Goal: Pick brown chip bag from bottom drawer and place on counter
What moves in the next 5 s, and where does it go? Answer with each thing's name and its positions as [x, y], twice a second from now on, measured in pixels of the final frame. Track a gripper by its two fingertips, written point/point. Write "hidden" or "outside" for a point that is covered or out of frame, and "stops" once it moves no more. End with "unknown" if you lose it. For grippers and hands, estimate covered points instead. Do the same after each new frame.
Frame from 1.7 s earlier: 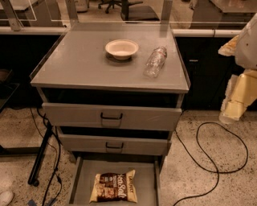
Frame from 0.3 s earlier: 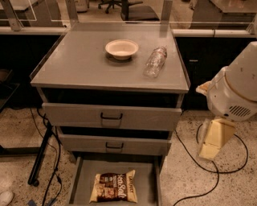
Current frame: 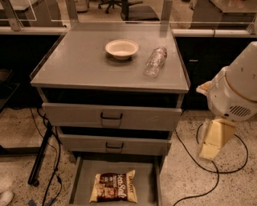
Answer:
robot gripper with yellow fingers: [205, 159]/[198, 90] [186, 178]/[182, 110] [175, 188]/[173, 122] [167, 195]/[166, 133] [157, 204]/[158, 151] [155, 204]/[156, 152] [144, 203]/[149, 151] [135, 202]/[142, 152] [131, 204]/[137, 156] [125, 204]/[133, 162] [123, 204]/[130, 165]

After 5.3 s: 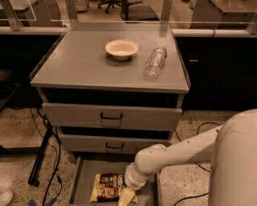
robot gripper with yellow fingers: [121, 204]/[128, 168] [121, 204]/[127, 171] [120, 204]/[127, 173] [116, 204]/[126, 172] [115, 204]/[125, 172] [113, 204]/[123, 172] [107, 204]/[116, 171] [107, 203]/[116, 171] [107, 201]/[116, 170] [108, 200]/[116, 171] [110, 200]/[118, 172]

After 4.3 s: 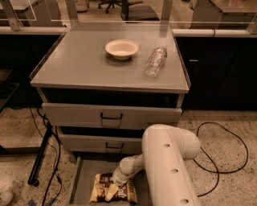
brown chip bag: [114, 187] [114, 187] [114, 187] [114, 187] [114, 188] [113, 187] [114, 189] [116, 186] [118, 187] [120, 185] [119, 184]
robot gripper with yellow fingers: [108, 200]/[116, 170] [109, 200]/[117, 171] [111, 200]/[118, 172] [113, 199]/[119, 175] [113, 196]/[117, 180] [114, 193]/[116, 184] [115, 193]/[117, 185] [117, 190]/[120, 182] [119, 191]/[122, 183] [121, 188]/[123, 181] [120, 188]/[122, 180]

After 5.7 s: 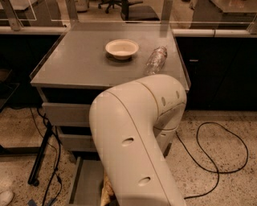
brown chip bag: [124, 189] [134, 189] [143, 187] [150, 185] [161, 184] [156, 187] [148, 192] [142, 190] [136, 189] [126, 176] [119, 169]
robot gripper with yellow fingers: [125, 193]/[128, 185] [134, 193]/[137, 185] [143, 191]/[146, 183] [150, 190]/[153, 182] [160, 190]/[163, 182] [156, 192]/[159, 184] [147, 196]/[151, 188] [141, 194]/[145, 187] [135, 193]/[139, 185] [126, 181]/[130, 173] [120, 174]/[123, 166]

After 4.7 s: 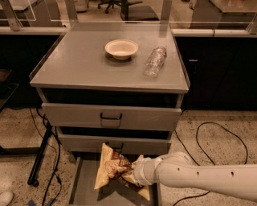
brown chip bag: [122, 171] [118, 168] [111, 162] [103, 155] [95, 145] [87, 135] [83, 118] [81, 105] [80, 104] [79, 92] [78, 81]
robot gripper with yellow fingers: [122, 176]/[126, 168] [119, 173]/[122, 165] [112, 167]/[115, 159] [104, 160]/[107, 151] [97, 151]/[100, 141] [90, 141]/[93, 130] [86, 124]/[90, 114] [84, 111]/[88, 100] [83, 111]/[86, 100] [83, 99]/[86, 88] [82, 88]/[85, 77]

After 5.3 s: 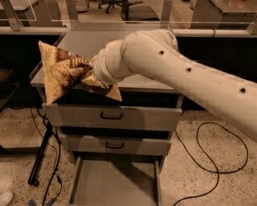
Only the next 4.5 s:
brown chip bag: [77, 73] [78, 68] [78, 59] [77, 46] [77, 44] [77, 46] [78, 49] [77, 53] [77, 57] [77, 59]
robot gripper with yellow fingers: [82, 81]/[85, 69] [82, 76]/[85, 64] [82, 67]/[84, 55] [81, 55]/[83, 43] [81, 52]/[83, 41] [81, 53]/[83, 42] [82, 55]/[84, 44] [81, 58]/[83, 47] [80, 62]/[82, 51] [80, 63]/[82, 53]

